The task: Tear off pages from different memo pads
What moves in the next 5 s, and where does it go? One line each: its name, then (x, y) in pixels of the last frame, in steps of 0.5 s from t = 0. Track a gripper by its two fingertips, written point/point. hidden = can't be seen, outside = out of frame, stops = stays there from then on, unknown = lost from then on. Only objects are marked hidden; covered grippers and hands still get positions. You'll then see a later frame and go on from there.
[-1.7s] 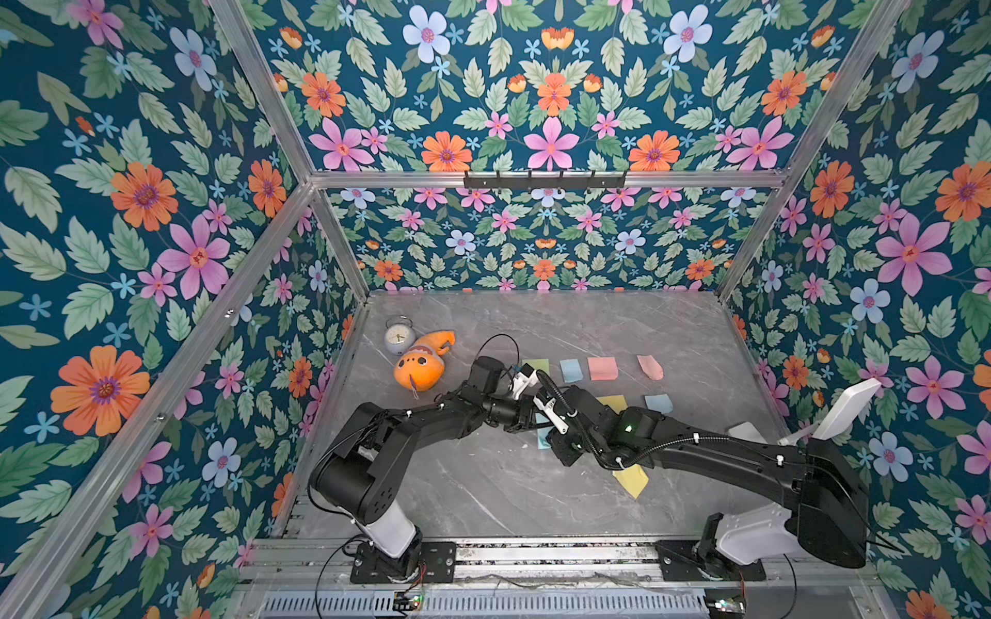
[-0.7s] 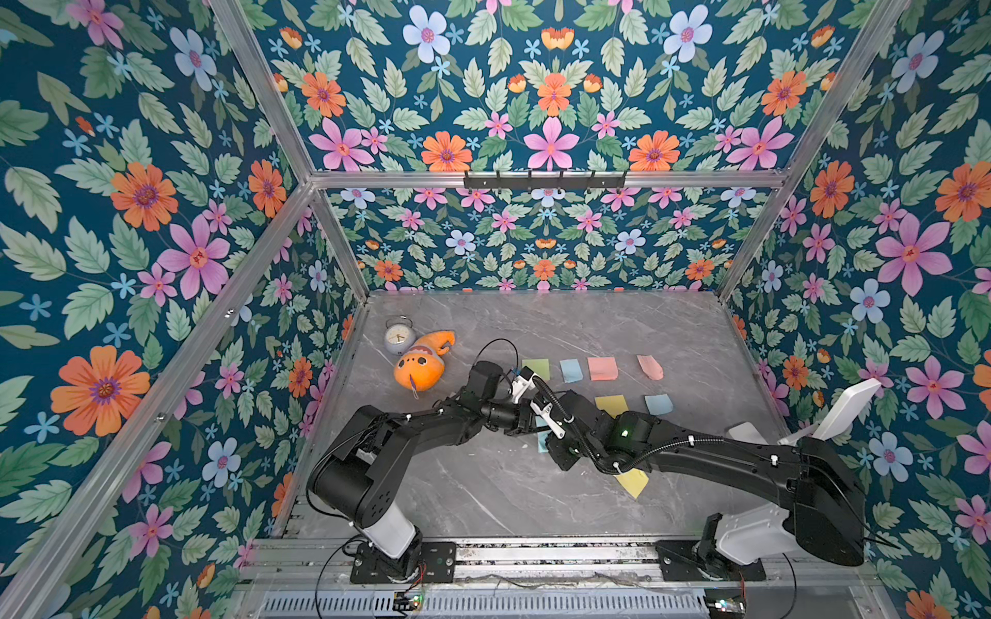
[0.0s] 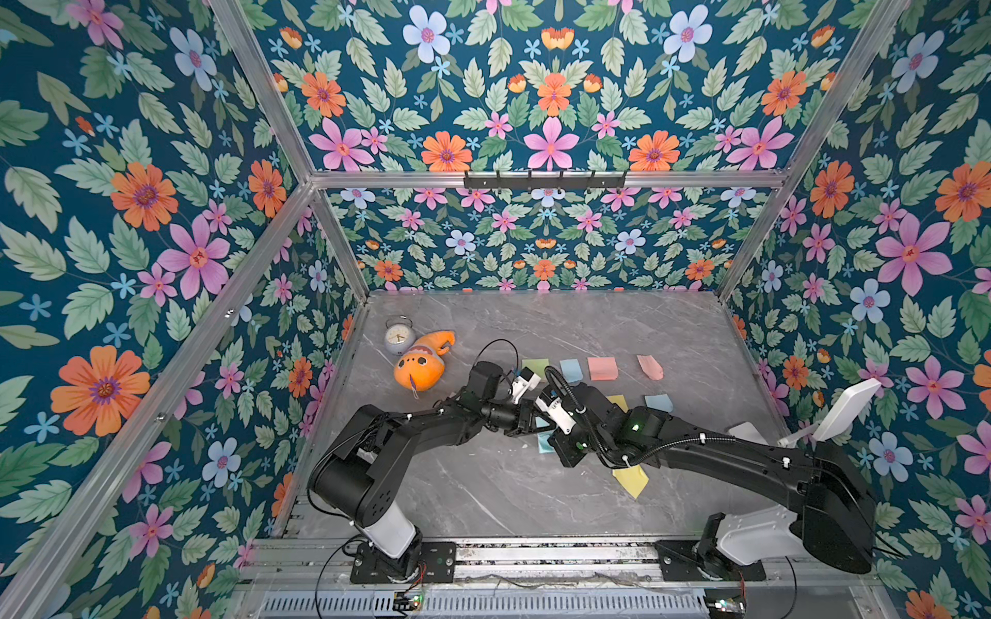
robot's left gripper: (555, 426)/(555, 426) (542, 415)/(549, 413) (544, 408)/(555, 413) (553, 419)/(561, 425) (560, 426)/(560, 426) stops
robot's right gripper: (548, 442)/(548, 441) (560, 425)/(560, 424) (570, 414)/(570, 414) (567, 413)/(567, 413) (566, 415)/(568, 413) (561, 437)/(571, 425) (551, 440)/(558, 434) (553, 433)/(563, 426) (559, 431)/(568, 425) (556, 440)/(566, 433) (560, 432)/(563, 429)

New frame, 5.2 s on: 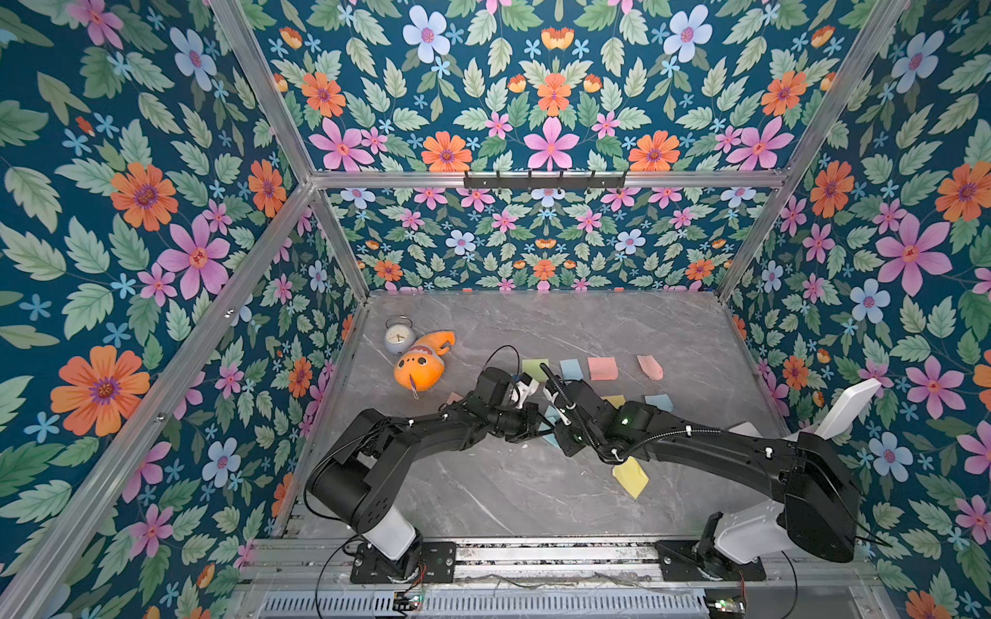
blue memo pad: (557, 429) (557, 427) (552, 424) (547, 421) (542, 418) (554, 425) (558, 427) (548, 418) (542, 410) (558, 412) (569, 412)
blue memo sheet: (559, 422) (564, 421) (560, 415) (556, 410) (553, 404) (562, 415) (586, 412) (604, 422) (597, 463) (595, 480) (595, 480)
robot's left gripper: (556, 430)/(556, 430) (556, 428)/(556, 428) (551, 426)/(551, 426) (551, 426)/(551, 426) (540, 420)/(540, 420) (555, 429)/(555, 429) (558, 430)/(558, 430) (543, 418)/(543, 418) (537, 408)/(537, 408) (560, 416)/(560, 416) (569, 410)/(569, 410)
robot's right gripper: (556, 430)/(561, 425) (584, 406)/(584, 406) (567, 426)/(578, 418) (558, 414)/(559, 414) (613, 408)/(613, 408) (572, 420)/(587, 414) (587, 408)/(587, 408) (602, 427)/(602, 427) (578, 491)/(596, 482) (606, 423)/(619, 425) (614, 415)/(614, 415)

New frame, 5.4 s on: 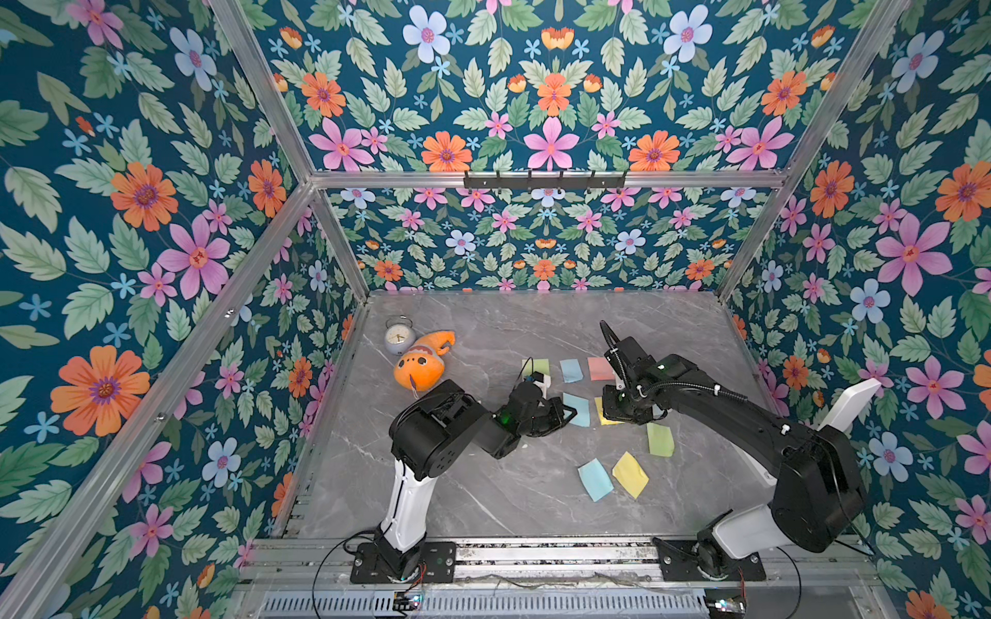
pink memo pad: hidden hidden hidden hidden (455, 412) (458, 417) (476, 420) stops
pink memo sheet: hidden hidden hidden hidden (455, 412) (458, 417) (476, 420) stops
robot's left gripper: (575, 412)/(575, 412) (576, 414)/(582, 411) (549, 423)/(567, 417) (461, 412)/(482, 404) (441, 392)/(463, 385) (458, 400)/(476, 397) (487, 413)/(505, 411) (454, 424)/(471, 416) (455, 430)/(468, 423) (460, 426)/(469, 421) (463, 428)/(470, 424)
robot's right gripper: (604, 413)/(616, 414) (599, 409)/(617, 410) (584, 404)/(604, 404) (562, 399)/(591, 395) (535, 411)/(562, 408) (532, 411)/(559, 408) (538, 405)/(564, 403) (488, 400)/(508, 400) (478, 409)/(489, 410) (477, 417)/(483, 418) (479, 417)/(479, 417)

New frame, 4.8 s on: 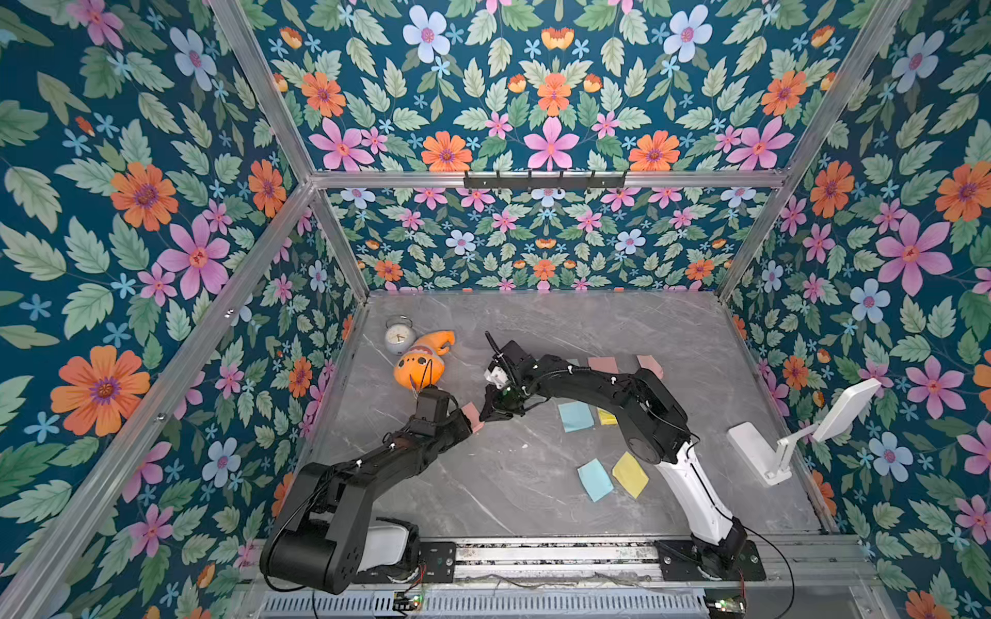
pink memo pad: (471, 418) (482, 410) (518, 407) (531, 407) (531, 407) (531, 407) (531, 406) (528, 420) (533, 426) stops
pink memo sheet: (471, 418) (482, 410) (518, 407) (531, 405) (531, 405) (531, 405) (531, 405) (528, 420) (533, 423) stops
robot's left gripper: (463, 427)/(469, 424) (453, 405)/(469, 395) (498, 393)/(508, 386) (519, 392)/(526, 388) (521, 394)/(529, 388) (525, 391)/(530, 388) (526, 386)/(526, 386) (527, 403)/(527, 403) (533, 406)/(533, 406) stops
robot's right gripper: (477, 417)/(480, 418) (489, 408)/(490, 408) (528, 408)/(528, 408) (540, 409)/(540, 409) (543, 410)/(544, 410) (542, 409)/(542, 409) (543, 408)/(547, 412) (539, 433)/(554, 426) (531, 442)/(548, 430) stops

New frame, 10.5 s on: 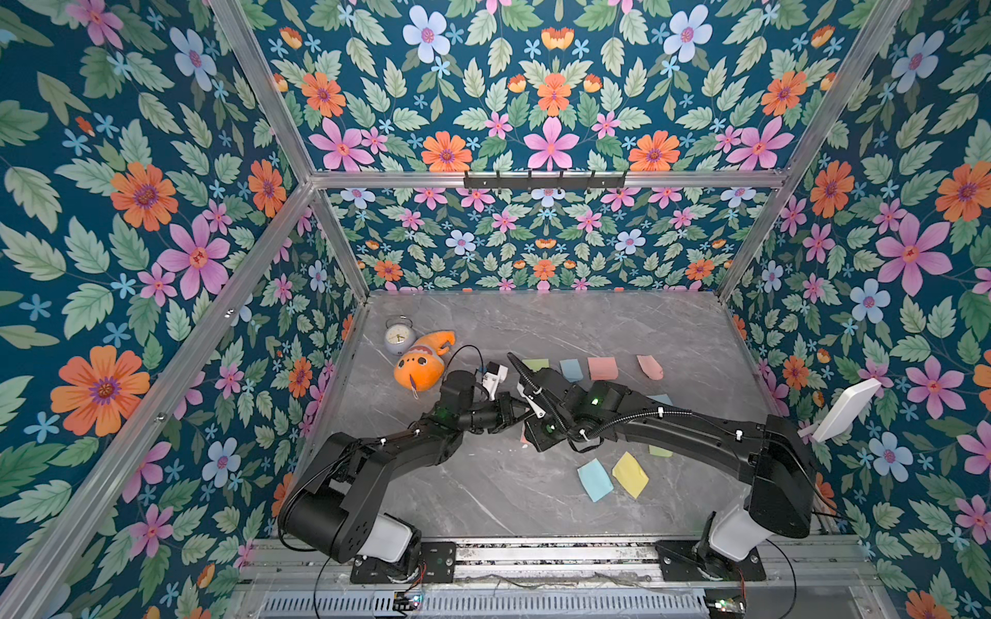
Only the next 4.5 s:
pink memo pad: (534, 429) (534, 429) (534, 429) (532, 428) (525, 424) hidden (527, 416) stops
pink memo sheet: (534, 426) (534, 426) (534, 426) (532, 425) (525, 424) hidden hidden (530, 408) (540, 398) (540, 395)
robot's left gripper: (535, 409)/(535, 409) (535, 409)/(535, 409) (535, 409)/(535, 409) (534, 410)/(535, 409) (519, 396)/(524, 393) (505, 400)/(520, 405) (520, 404)/(533, 413) (532, 408)/(533, 409) stops
robot's right gripper: (526, 436)/(537, 429) (527, 434)/(537, 428) (530, 431)/(538, 426) (536, 427)/(539, 425) (541, 414)/(541, 414) (543, 395)/(543, 394) (534, 401)/(534, 401) (531, 399)/(531, 398) (565, 366)/(565, 366) (556, 389)/(565, 379)

